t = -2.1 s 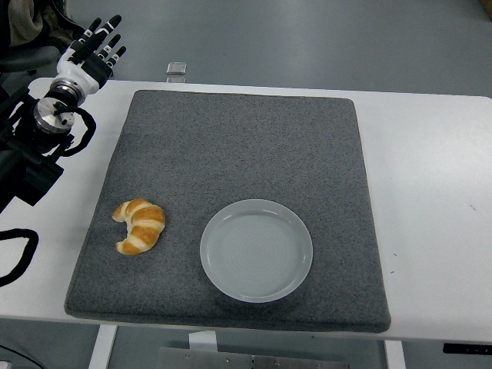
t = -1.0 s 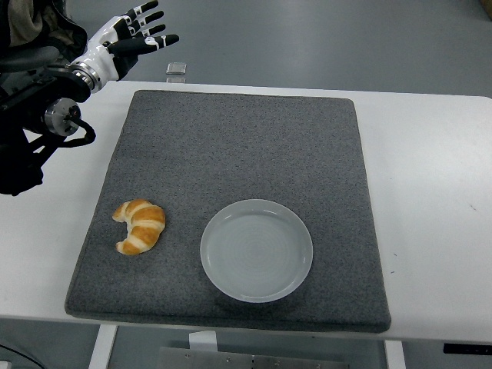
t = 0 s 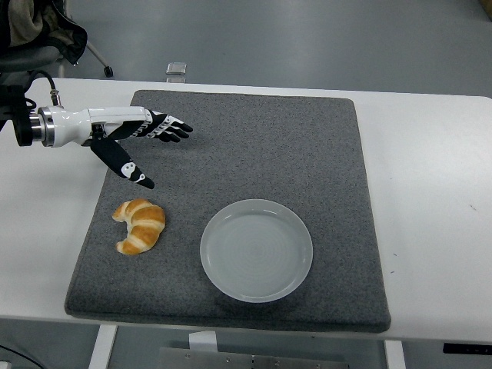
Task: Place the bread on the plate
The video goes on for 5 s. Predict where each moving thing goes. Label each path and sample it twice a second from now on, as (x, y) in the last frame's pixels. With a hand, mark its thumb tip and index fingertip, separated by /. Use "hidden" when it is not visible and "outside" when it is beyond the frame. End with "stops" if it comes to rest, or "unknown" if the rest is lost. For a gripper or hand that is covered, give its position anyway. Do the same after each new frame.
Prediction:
croissant bread: (141, 227) (141, 227) (141, 227) (141, 227) (141, 227) (141, 227) (140, 227) (138, 227) (140, 218) (155, 193) (180, 124)
black and white robot hand: (153, 186)/(191, 129) (115, 224)/(174, 179) (114, 224)/(180, 190) (105, 225)/(171, 198) (113, 241)/(180, 218) (114, 237)/(179, 217) (117, 238)/(176, 222) (122, 232)/(164, 229) (125, 223)/(165, 220) (142, 198)/(181, 193) (168, 136)/(208, 117)

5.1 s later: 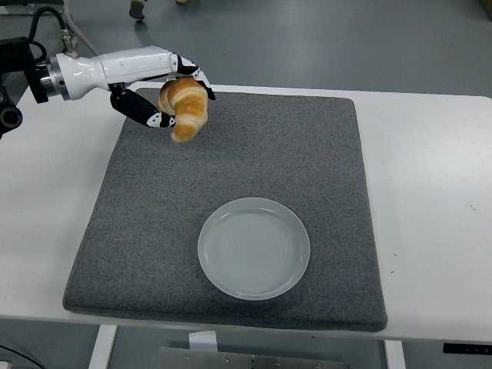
croissant bread: (185, 108) (214, 75) (262, 98) (280, 166) (268, 211) (255, 233) (250, 242) (244, 245) (247, 249) stops
black and white robot hand: (174, 121)/(214, 98) (201, 93)/(244, 63) (244, 113)/(296, 94) (262, 176)/(310, 173) (253, 215)/(296, 220) (242, 235)/(280, 241) (237, 244)/(273, 251) (231, 246)/(267, 253) (232, 250)/(278, 253) (239, 249)/(304, 237) (258, 201)/(317, 157)

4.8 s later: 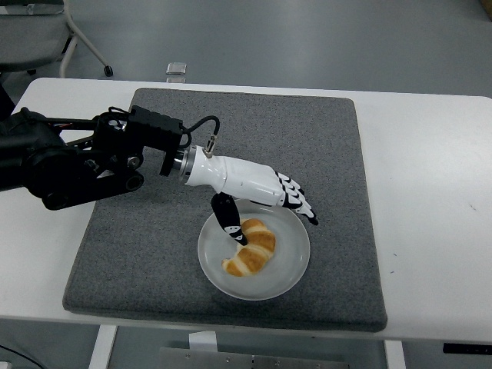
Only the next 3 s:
black and white robot hand: (245, 244)/(317, 224) (273, 153)/(317, 82) (215, 34)/(204, 1) outside (73, 0)/(60, 0) (84, 0)/(68, 0) (109, 0)/(90, 1)

